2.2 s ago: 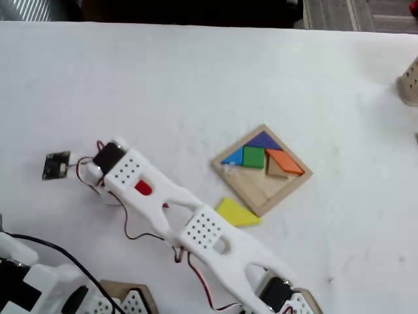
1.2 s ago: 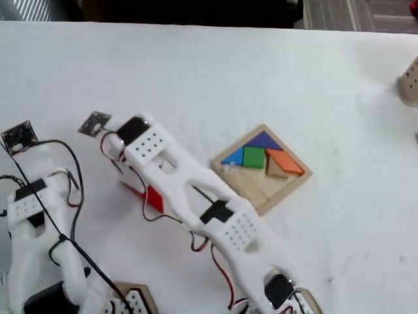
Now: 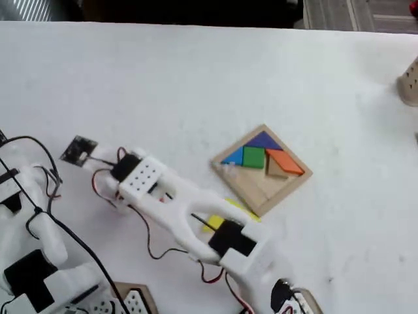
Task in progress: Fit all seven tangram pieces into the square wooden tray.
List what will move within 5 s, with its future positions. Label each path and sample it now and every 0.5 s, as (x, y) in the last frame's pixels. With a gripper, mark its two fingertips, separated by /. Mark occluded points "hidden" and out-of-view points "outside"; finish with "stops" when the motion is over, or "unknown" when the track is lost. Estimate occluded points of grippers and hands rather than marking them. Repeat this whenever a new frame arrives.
large red triangle: (150, 186) hidden hidden hidden hidden hidden hidden (153, 175) (156, 173) (163, 170) (178, 161)
right gripper: (140, 205)/(140, 175) (141, 202)/(149, 172) (141, 202)/(155, 173) (140, 201)/(154, 173) (140, 200)/(152, 173) (139, 198)/(151, 173) (141, 193)/(154, 169) (144, 188)/(157, 165) (147, 185)/(160, 163) (152, 181)/(166, 159) (168, 170)/(183, 151)

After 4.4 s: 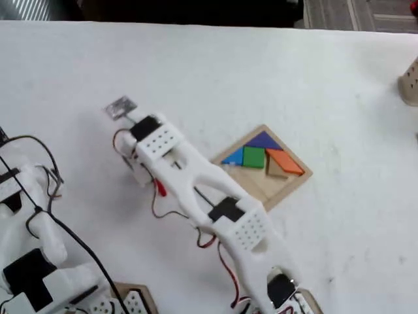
large red triangle: (159, 171) (175, 163) (207, 154) (250, 154) (265, 166) (265, 171) stops
left gripper: (30, 172)/(36, 169) (35, 168)/(40, 165) (37, 165)/(43, 163) (37, 164)/(42, 162) (37, 164)/(42, 162) (37, 164)/(42, 162) (37, 164)/(42, 162) (69, 152)/(75, 151) (164, 162)/(171, 164) (247, 163)/(253, 167) (255, 166)/(261, 170)
right gripper: (149, 183)/(163, 161) (164, 173)/(180, 152) (195, 166)/(214, 146) (236, 169)/(260, 153) (248, 178)/(276, 167) (257, 180)/(287, 173) (282, 178)/(311, 175) (315, 211)/(342, 207) (339, 230)/(363, 225) (338, 245)/(362, 238) (332, 245)/(355, 237)

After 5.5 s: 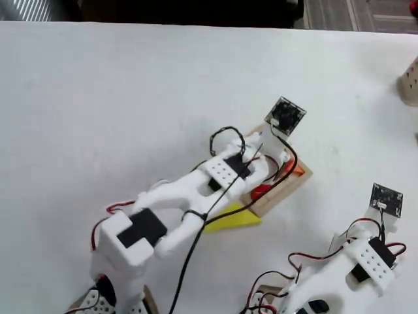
large red triangle: (266, 175) (267, 184) (273, 207) (275, 217) (274, 215) (272, 211) (270, 207) (268, 203) (266, 200) (264, 197) (265, 193)
large yellow triangle: (229, 217) (229, 217) (229, 217) (229, 217) (229, 217) (227, 215) (226, 214) hidden hidden hidden (219, 217)
small blue triangle: hidden hidden (235, 158) (234, 159) (234, 158) (234, 156) (233, 154) (233, 152) (234, 150) stops
left gripper: (256, 158)/(262, 162) (259, 163)/(265, 167) (270, 175)/(276, 180) (275, 196)/(279, 202) (279, 230)/(281, 237) (274, 222)/(277, 228) (269, 213)/(273, 219) (265, 209)/(269, 214) (260, 206)/(265, 211) (256, 204)/(261, 209) (265, 207)/(269, 212)

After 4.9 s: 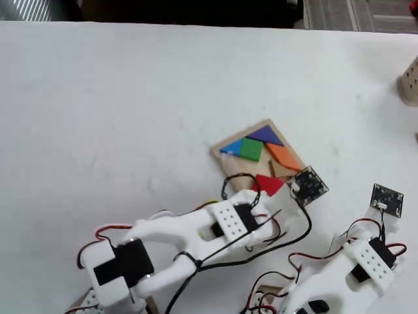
large red triangle: (265, 194) (268, 190) (268, 189) (268, 188) (271, 185) (271, 185) (271, 185) (272, 185) (292, 186) (308, 183) (308, 183)
square wooden tray: (260, 164) (260, 164) (260, 164) (260, 164) (264, 163) (264, 163) (264, 163) (265, 164) (275, 168) (281, 170) (281, 170)
purple triangle: (266, 136) (266, 136) (266, 136) (266, 136) (267, 134) (267, 134) (267, 134) (267, 135) (268, 140) (268, 145) (268, 145)
small blue triangle: (234, 148) (234, 148) (234, 148) (234, 148) (236, 147) (236, 147) (236, 149) (236, 151) (244, 163) hidden (257, 177)
green square: (251, 149) (251, 149) (251, 149) (251, 149) (255, 148) hidden hidden (255, 150) (262, 159) (269, 166) (269, 166)
orange parallelogram: (283, 156) (283, 156) (283, 156) (283, 156) (287, 155) (287, 155) (287, 155) (287, 155) (293, 152) (295, 148) (295, 148)
small tan triangle: (279, 170) (279, 170) (279, 170) (281, 170) (285, 168) (285, 168) (285, 168) (285, 168) (297, 164) (304, 160) (304, 160)
left gripper: (266, 211)/(271, 217) (258, 190)/(263, 195) (259, 186)/(264, 192) (240, 187)/(245, 192) (246, 184)/(251, 190) (240, 162)/(245, 167) (236, 147)/(242, 151) (233, 135)/(240, 138) (241, 145)/(248, 148) (240, 157)/(246, 161) (168, 146)/(175, 148)

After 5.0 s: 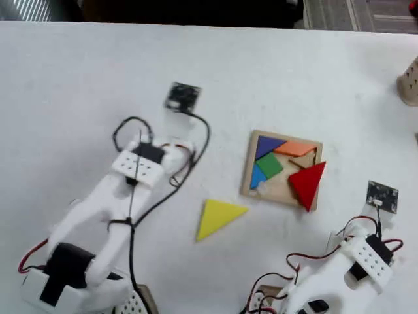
small tan triangle: (304, 160) (304, 160) (304, 160) (304, 160) (303, 160) hidden (301, 160) (298, 161) (295, 161) (292, 161) (289, 160)
left gripper: (172, 147)/(179, 148) (117, 138)/(124, 137) (112, 139)/(119, 138) (107, 136)/(114, 135) (104, 134)/(112, 133) stops
right gripper: (329, 242)/(351, 235) (328, 224)/(346, 219) (327, 188)/(343, 185) (312, 168)/(325, 167) (298, 164)/(310, 163) (291, 164)/(302, 162) (298, 163)/(310, 163) (292, 161)/(304, 160) (286, 159)/(298, 158) (288, 159)/(300, 158) (293, 160)/(305, 159)

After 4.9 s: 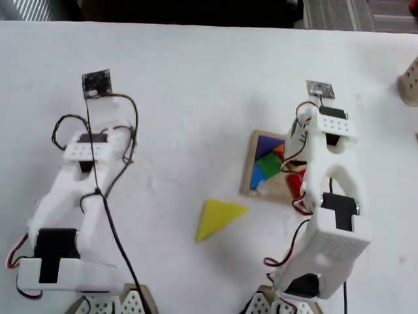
large red triangle: (306, 183) (306, 183) (306, 183) (306, 183) (304, 178) (303, 175) stops
left gripper: (104, 134)/(112, 133) (105, 134)/(113, 133) (106, 134)/(113, 133) (106, 134)/(114, 133) (106, 134)/(114, 133) (106, 134)/(114, 133) (106, 134)/(114, 133) (105, 134)/(112, 133) (79, 130)/(86, 128) (73, 127)/(80, 125) (73, 126)/(80, 124)
right gripper: (293, 160)/(304, 159) (296, 161)/(308, 160) (300, 161)/(312, 161) (314, 185)/(325, 185) (312, 183)/(323, 184) (307, 177)/(318, 178) (297, 180)/(308, 179) (268, 194)/(280, 190) (235, 232)/(231, 219) (228, 239)/(214, 227) (223, 230)/(204, 218)

